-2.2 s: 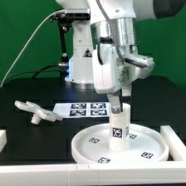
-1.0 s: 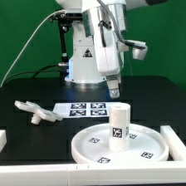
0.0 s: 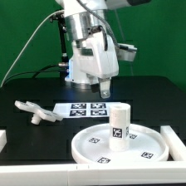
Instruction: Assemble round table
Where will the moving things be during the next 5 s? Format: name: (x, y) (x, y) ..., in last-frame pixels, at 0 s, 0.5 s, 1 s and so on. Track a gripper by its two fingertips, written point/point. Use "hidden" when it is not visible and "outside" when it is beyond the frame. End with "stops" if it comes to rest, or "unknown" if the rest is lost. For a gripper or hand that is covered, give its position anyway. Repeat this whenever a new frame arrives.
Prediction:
white cross-shaped table base: (38, 112) (38, 112) (38, 112) (38, 112) (38, 112) (32, 113) (33, 116) stops
gripper: (95, 92)/(103, 97) (70, 95)/(92, 97) (58, 99)/(82, 100) (41, 99)/(63, 101) (26, 103)/(47, 106) (14, 112)/(35, 117) (18, 120)/(39, 126) (19, 111)/(43, 115) (19, 107)/(47, 106) (14, 109)/(42, 104) (19, 109)/(47, 104)

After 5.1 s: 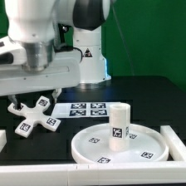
white cross-shaped table base: (34, 116) (34, 116) (34, 116) (34, 116) (34, 116) (34, 116) (34, 117) (35, 116) (50, 101) (66, 86) (77, 85)
gripper: (20, 109)/(49, 104) (22, 111)/(51, 107) (20, 113)/(47, 108) (20, 115)/(46, 111) (20, 117)/(47, 113) (20, 118)/(46, 114) (23, 118)/(43, 115) (28, 116)/(45, 113) (38, 94)/(57, 91) (52, 88)/(73, 85) (64, 85)/(86, 84)

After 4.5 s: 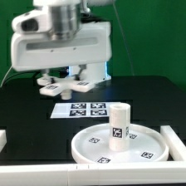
white cross-shaped table base: (66, 86) (77, 85) (96, 86) (114, 87) (117, 91) (121, 93) (122, 93) (121, 92) (119, 100) stops
gripper: (52, 88)/(73, 85) (64, 85)/(86, 84) (95, 81)/(118, 80) (102, 87)/(125, 86) (105, 91)/(128, 91) (109, 94)/(132, 94) (110, 94)/(133, 94) (109, 92)/(132, 92) (107, 99)/(129, 100) (108, 101)/(130, 101) (108, 100)/(129, 103)

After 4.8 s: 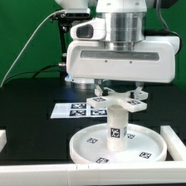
gripper: (107, 101)/(130, 102) (112, 99)/(127, 105) (112, 98)/(128, 105) (113, 86)/(144, 89) (109, 89)/(143, 88) (105, 94)/(135, 89) (104, 101)/(133, 95) (103, 104)/(133, 99) (107, 103)/(129, 101) (108, 101)/(130, 103) (112, 101)/(126, 104)

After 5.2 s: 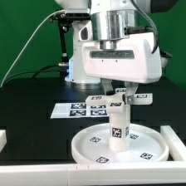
gripper: (112, 101)/(126, 104) (110, 88)/(141, 89) (105, 92)/(138, 90) (101, 95)/(126, 88) (101, 97)/(130, 91) (107, 100)/(135, 94) (106, 105)/(134, 100) (110, 104)/(129, 101) (109, 103)/(131, 103) stops

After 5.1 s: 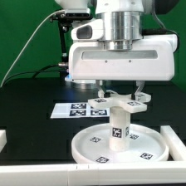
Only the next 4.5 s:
gripper: (109, 102)/(131, 103) (114, 101)/(126, 105) (114, 91)/(134, 96) (104, 91)/(138, 89) (100, 95)/(132, 91) (102, 98)/(131, 93) (104, 103)/(134, 99) (108, 105)/(132, 102) (109, 104)/(131, 104) (113, 102)/(127, 107)

